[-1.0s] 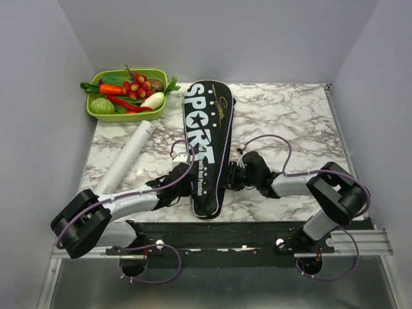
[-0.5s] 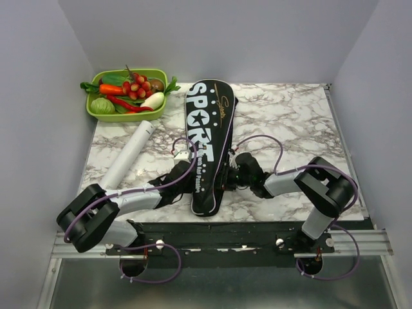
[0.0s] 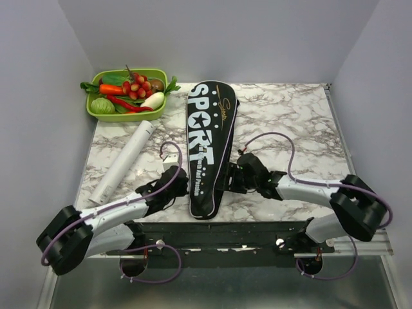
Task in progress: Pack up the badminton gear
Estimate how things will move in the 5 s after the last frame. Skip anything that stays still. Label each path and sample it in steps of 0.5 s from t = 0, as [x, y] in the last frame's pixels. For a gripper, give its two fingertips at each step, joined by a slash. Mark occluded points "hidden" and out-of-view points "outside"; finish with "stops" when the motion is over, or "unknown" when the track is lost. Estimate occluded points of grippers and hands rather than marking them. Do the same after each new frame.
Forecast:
black SPORT racket bag: [210, 143] [210, 143] [210, 143] [211, 144] [212, 148] [218, 152] [219, 160] [218, 167] [216, 161] [213, 153] [213, 153]
robot's left gripper: [187, 184]/[187, 184] [208, 175]/[208, 175] [225, 179]/[225, 179] [225, 183]/[225, 183] [221, 187]/[221, 187] [214, 191]/[214, 191] [194, 181]/[194, 181] [206, 174]/[206, 174] [222, 159]/[222, 159] [217, 154]/[217, 154] [217, 154]/[217, 154]
robot's right gripper: [216, 186]/[227, 188] [247, 156]/[260, 163] [237, 122]/[248, 129] [230, 120]/[238, 127] [229, 123]/[229, 123] [252, 144]/[252, 144] [251, 163]/[252, 164] [264, 163]/[275, 170] [268, 164]/[279, 166] [260, 155]/[270, 155] [256, 153]/[265, 152]

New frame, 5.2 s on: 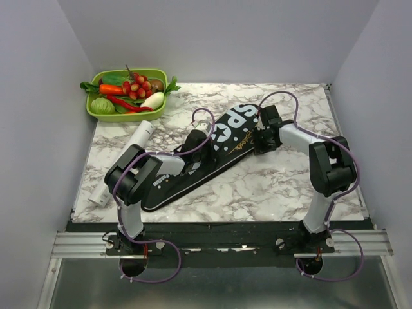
black SPORT racket bag: [213, 153] [213, 153] [213, 153] [213, 152] [212, 151] [219, 143] [232, 133] [242, 132] [250, 133] [263, 145] [276, 162]
robot's left gripper: [217, 154]/[217, 154] [217, 154]/[217, 154] [217, 154]/[217, 154] [217, 153]/[217, 153] [215, 156]/[215, 156] [208, 156]/[208, 156] [183, 171]/[188, 171] [190, 173]/[192, 173] [196, 172]/[198, 171] [198, 177]/[200, 178] [204, 189]/[205, 189]
robot's right gripper: [255, 153]/[262, 152] [255, 152]/[257, 152] [255, 152]/[255, 152] [229, 164]/[229, 164] [209, 177]/[209, 177] [220, 163]/[220, 163] [245, 145]/[245, 145] [246, 157]/[246, 157] [214, 188]/[214, 188] [194, 205]/[194, 205] [194, 210]/[198, 211]

